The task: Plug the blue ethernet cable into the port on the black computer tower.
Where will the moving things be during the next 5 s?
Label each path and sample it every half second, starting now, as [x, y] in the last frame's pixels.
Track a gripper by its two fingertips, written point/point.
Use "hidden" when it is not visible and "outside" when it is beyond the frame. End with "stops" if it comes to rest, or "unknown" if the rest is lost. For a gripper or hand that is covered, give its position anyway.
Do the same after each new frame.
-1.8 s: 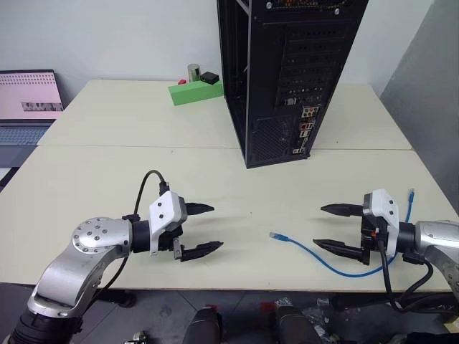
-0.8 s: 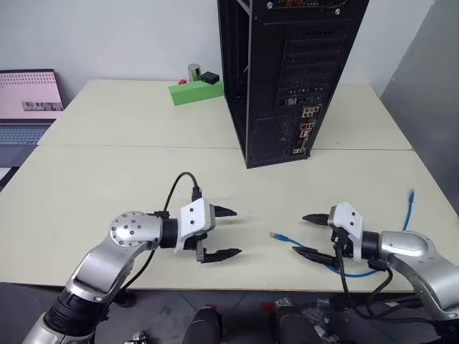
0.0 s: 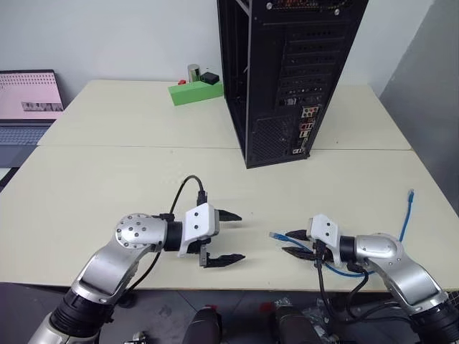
blue ethernet cable: [355, 248] [345, 240] [340, 238] [339, 237] [339, 233] [339, 229] [339, 227] [338, 225] [337, 226] [352, 209] [360, 193]
left gripper: [242, 219]/[245, 257] [248, 216]/[251, 250] [255, 220]/[256, 244] [255, 227]/[255, 235] [258, 220]/[257, 226] [261, 209]/[259, 216] [264, 206]/[262, 212] [265, 203]/[263, 209] [259, 196]/[259, 213] [255, 164]/[271, 184] [258, 142]/[281, 163]
right gripper: [285, 234]/[282, 248] [275, 231]/[273, 238] [267, 229]/[267, 234] [265, 229]/[265, 234] [270, 218]/[267, 231] [277, 204]/[270, 227] [269, 202]/[262, 219] [268, 203]/[264, 210] [268, 203]/[265, 208] [301, 170]/[297, 174] [313, 141]/[309, 145]

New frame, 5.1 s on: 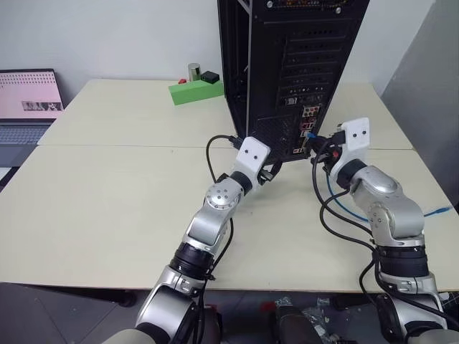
blue ethernet cable: [361, 190] [360, 188] [359, 188] [358, 188] [358, 188] [358, 187] [356, 187] [354, 186] [353, 186] [350, 184] [348, 184]
right gripper: [314, 136]/[310, 140] [315, 131]/[311, 134] [314, 130]/[310, 133] [310, 129]/[306, 133] [311, 130]/[307, 133] [311, 129]/[307, 133] [310, 129]/[305, 133] [308, 129]/[304, 133] [307, 129]/[303, 133] [303, 128]/[298, 131] [301, 127]/[297, 131]

